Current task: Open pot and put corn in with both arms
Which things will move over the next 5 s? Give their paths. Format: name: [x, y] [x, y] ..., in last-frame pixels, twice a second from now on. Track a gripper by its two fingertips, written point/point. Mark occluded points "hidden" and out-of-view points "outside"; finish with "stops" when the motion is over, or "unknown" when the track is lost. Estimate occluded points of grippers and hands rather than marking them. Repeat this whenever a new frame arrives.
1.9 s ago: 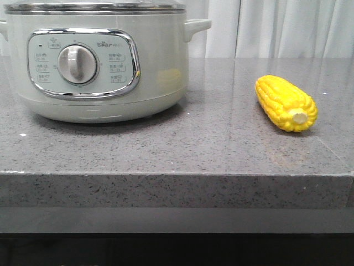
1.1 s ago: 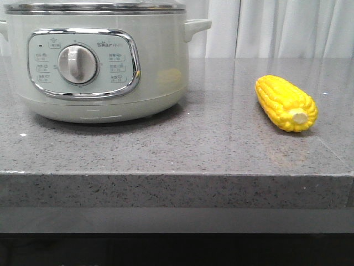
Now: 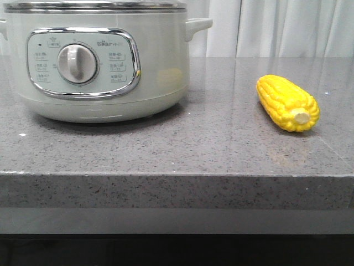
glass pot lid with metal rim: [95, 4] [95, 4] [95, 4] [95, 4] [95, 4] [95, 4] [95, 4] hidden hidden [8, 11] hidden
robot's right gripper: outside outside outside outside outside outside outside outside outside outside [283, 71]/[318, 80]

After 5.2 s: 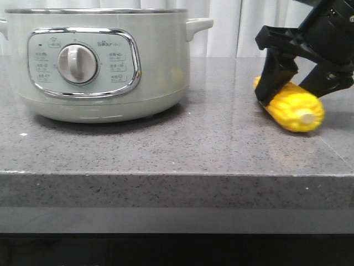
yellow corn cob: [289, 104] [284, 69] hidden hidden hidden hidden hidden hidden hidden hidden hidden
robot's right gripper: [274, 91]/[304, 98] [266, 24]/[288, 31] outside [118, 0]/[149, 11] outside outside outside outside stops

